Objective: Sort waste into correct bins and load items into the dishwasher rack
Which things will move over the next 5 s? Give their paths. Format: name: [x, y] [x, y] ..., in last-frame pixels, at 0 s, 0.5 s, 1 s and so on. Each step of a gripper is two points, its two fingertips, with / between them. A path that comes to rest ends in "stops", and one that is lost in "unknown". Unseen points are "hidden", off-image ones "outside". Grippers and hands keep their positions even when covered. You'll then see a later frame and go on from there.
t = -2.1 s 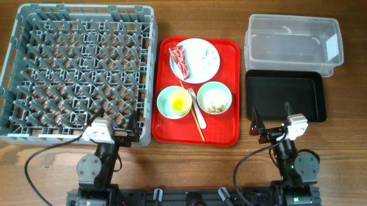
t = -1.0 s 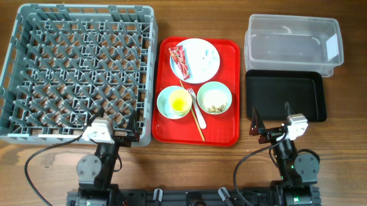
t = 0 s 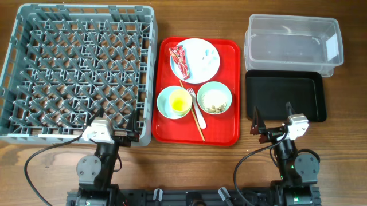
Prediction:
robot's left gripper: [103, 108]/[133, 110] [104, 111]/[133, 112] [100, 99]/[131, 97] stops
robot's right gripper: [256, 107]/[286, 103] [256, 108]/[284, 106] [251, 91]/[279, 92] [244, 82]/[270, 81] [239, 75]/[266, 73] [210, 52]/[238, 48] [195, 54]/[218, 56] [197, 63]/[211, 66] [204, 66]/[205, 66] [248, 38]/[249, 38] [258, 29]/[277, 32]

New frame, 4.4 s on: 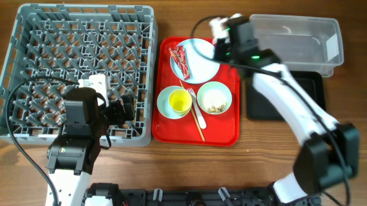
red wrapper: [179, 61] [179, 61] [179, 61] [179, 61] [179, 61] [182, 62] [203, 56] [247, 41] [268, 42] [265, 48] [265, 48]
robot's right gripper: [227, 43]/[228, 43] [260, 34]/[279, 38] [227, 18]/[255, 12] [174, 48]/[195, 39] [175, 61]/[193, 56] [179, 65]/[192, 62] [188, 66]/[189, 66] [257, 26]/[258, 27] [265, 27]/[289, 40] [269, 46]/[299, 59] [206, 74]/[229, 80]

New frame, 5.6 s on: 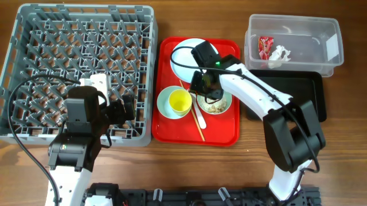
light green bowl: [214, 98] [214, 98] [223, 96] [250, 83] [261, 88] [274, 83] [282, 76] [286, 66] [283, 68] [270, 79] [268, 75]
rice and food scraps: [214, 102] [214, 102] [223, 100] [251, 88] [265, 96] [275, 101] [286, 101] stops
robot's right gripper: [194, 90]/[205, 93] [196, 94]/[200, 96] [209, 90]/[210, 90] [239, 70]/[240, 70] [259, 81]/[259, 81] [279, 70]/[279, 70] [292, 62]/[292, 62] [296, 55]/[296, 55] [291, 54]/[291, 54] [276, 69]/[276, 69] [278, 59]/[278, 60]

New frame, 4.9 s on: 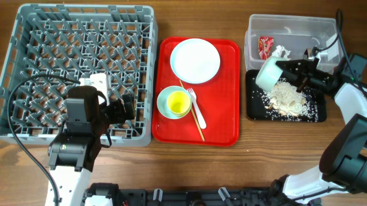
light green bowl: [270, 73] [261, 82] [253, 66] [220, 57] [197, 64] [194, 68] stops
yellow cup: [178, 103] [178, 103] [178, 103] [178, 103] [178, 103] [178, 103] [178, 103] [179, 103] [185, 95] [193, 62] [182, 67]
robot's left gripper: [101, 99]/[131, 96] [101, 99]/[131, 96] [101, 99]/[131, 96] [101, 99]/[131, 96] [101, 99]/[131, 96] [101, 99]/[131, 96] [101, 99]/[131, 96] [101, 99]/[131, 96] [101, 99]/[131, 96] [132, 82]/[156, 88] [156, 71]/[171, 88]
robot's right gripper: [277, 62]/[277, 62] [270, 66]/[270, 66] [251, 63]/[252, 63] [203, 42]/[204, 42] [181, 72]/[182, 72] [181, 82]/[194, 78] [184, 98]/[198, 94] [189, 103]/[192, 102] [191, 97]/[191, 97] [204, 62]/[204, 62] [187, 68]/[187, 68]

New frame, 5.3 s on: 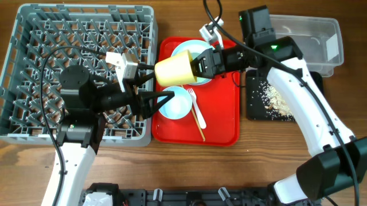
yellow cup: [175, 69] [170, 75] [168, 77] [166, 78] [161, 75] [138, 73] [108, 87] [100, 93] [92, 99] [99, 106] [96, 104]
robot's left gripper: [161, 70]/[172, 93] [163, 71]/[171, 92] [163, 70]/[171, 92] [164, 73]/[170, 91] [157, 73]/[163, 85] [130, 79]/[140, 79] [99, 97]/[113, 91] [91, 97]/[106, 90] [84, 109]/[99, 101] [88, 114]/[110, 103] [78, 93]/[105, 80]
robot's right gripper: [182, 73]/[182, 73] [174, 81]/[174, 81] [174, 81]/[174, 81] [174, 81]/[174, 81] [173, 79]/[176, 81] [194, 78]/[206, 80] [251, 78]/[266, 82] [257, 80]/[274, 84] [257, 80]/[274, 84] [257, 80]/[274, 84] [253, 79]/[278, 85]

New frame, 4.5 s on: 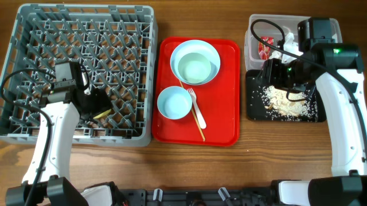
light blue bowl: [174, 102] [174, 102] [174, 102] [174, 102] [174, 102] [169, 98] [143, 77] [116, 56] [102, 60] [98, 65] [97, 65]
robot's left gripper: [88, 114]/[110, 103] [78, 93]/[105, 80] [129, 75]/[158, 72] [173, 93]/[198, 100] [185, 110]/[190, 111] [193, 99]/[193, 99] [145, 49]/[145, 49] [116, 44]/[116, 44] [96, 62]/[98, 56] [67, 68]/[75, 54] [135, 22]/[163, 23]
robot's right gripper: [257, 80]/[274, 84] [253, 79]/[278, 85] [253, 77]/[282, 85] [266, 74]/[294, 87] [266, 75]/[294, 88] [266, 76]/[294, 89] [266, 76]/[294, 89] [266, 76]/[294, 89] [266, 76]/[294, 89] [266, 77]/[294, 90] [276, 80]/[305, 93]

